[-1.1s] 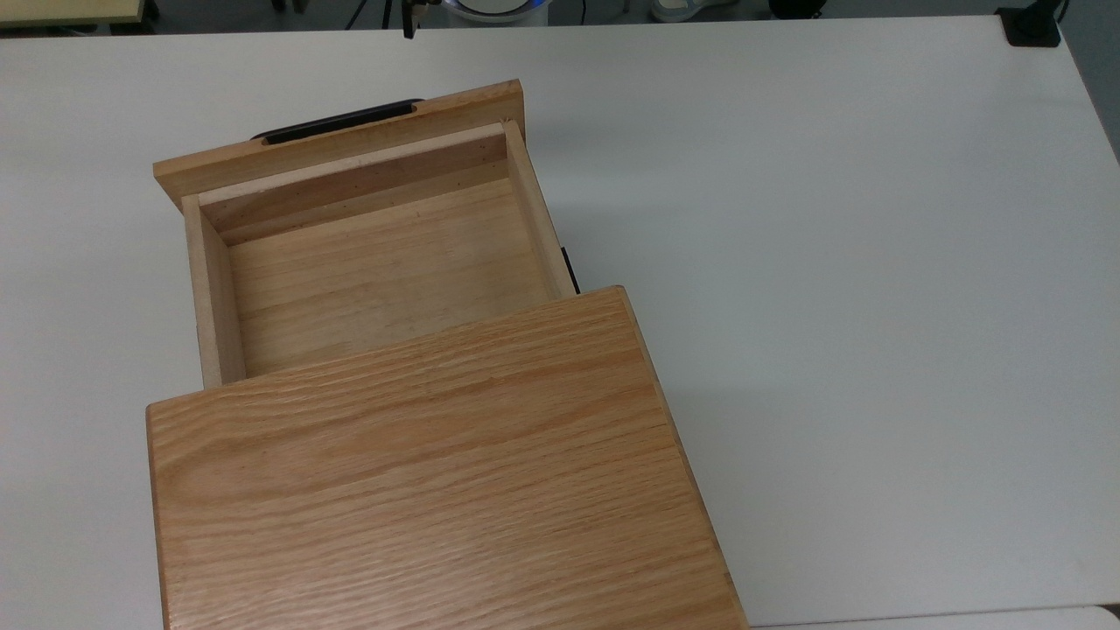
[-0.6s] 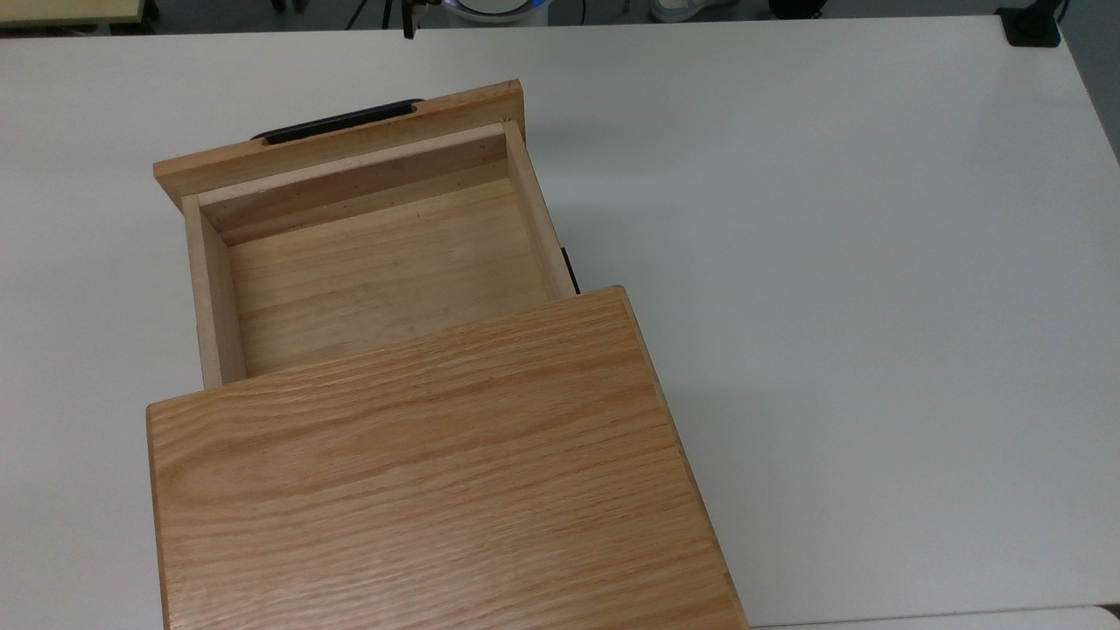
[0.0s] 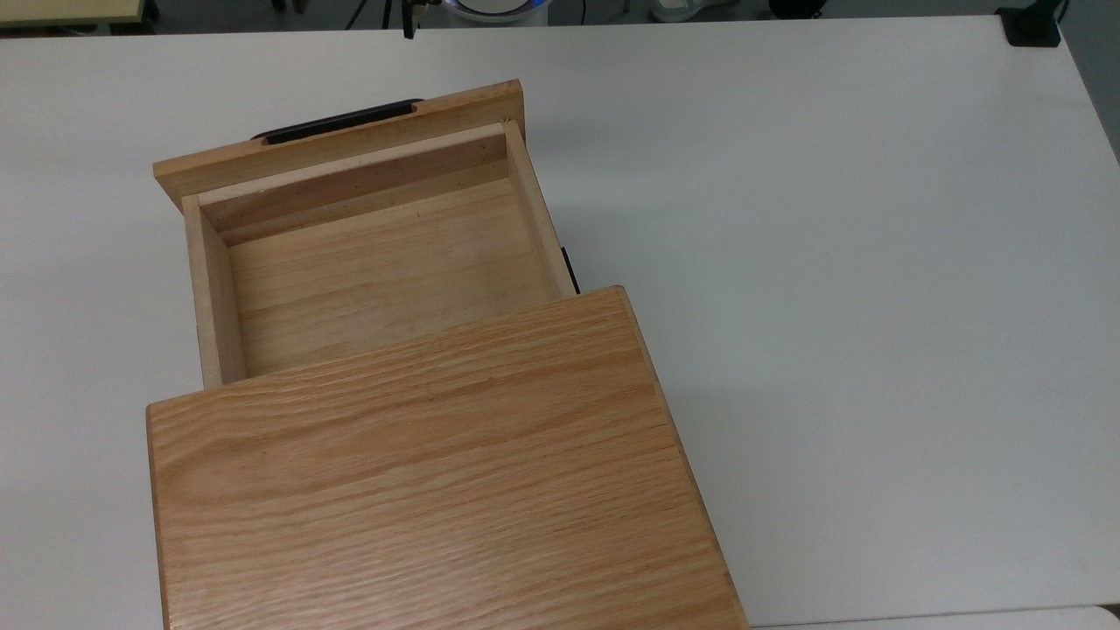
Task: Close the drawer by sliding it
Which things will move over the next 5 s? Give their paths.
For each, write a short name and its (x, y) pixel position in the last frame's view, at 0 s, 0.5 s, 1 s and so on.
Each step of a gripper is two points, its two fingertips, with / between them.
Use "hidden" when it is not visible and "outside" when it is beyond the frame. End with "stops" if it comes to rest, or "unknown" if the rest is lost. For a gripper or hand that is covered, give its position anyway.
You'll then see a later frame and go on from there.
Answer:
wooden drawer with black handle: (378, 270) (378, 270) (378, 270) (378, 270) (382, 287) (392, 334) (406, 407) (423, 490) (427, 504) stops
gripper: (309, 13)/(407, 35) (304, 16)/(405, 31) (294, 28)/(387, 30) (335, 75)/(361, 75) (336, 137)/(348, 138) (335, 188)/(347, 189) (358, 261)/(368, 263) (376, 330)/(386, 332) (372, 347)/(382, 349) (368, 313)/(378, 315) (419, 138)/(428, 140)

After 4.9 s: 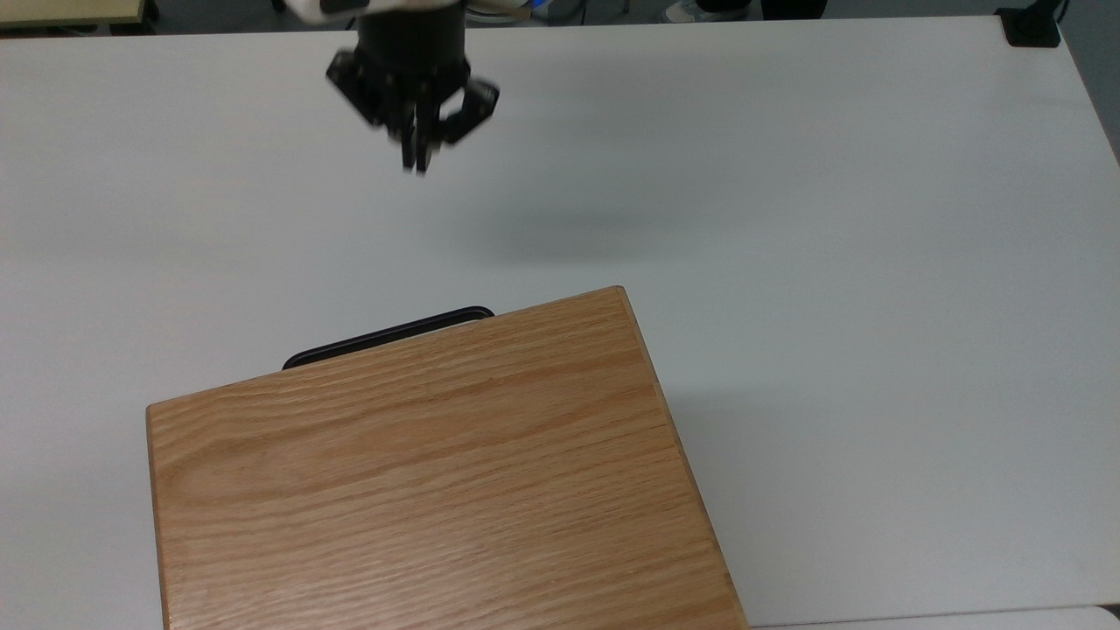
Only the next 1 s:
gripper: (411, 169)/(421, 171) (445, 62)/(456, 64) (392, 49)/(460, 65)

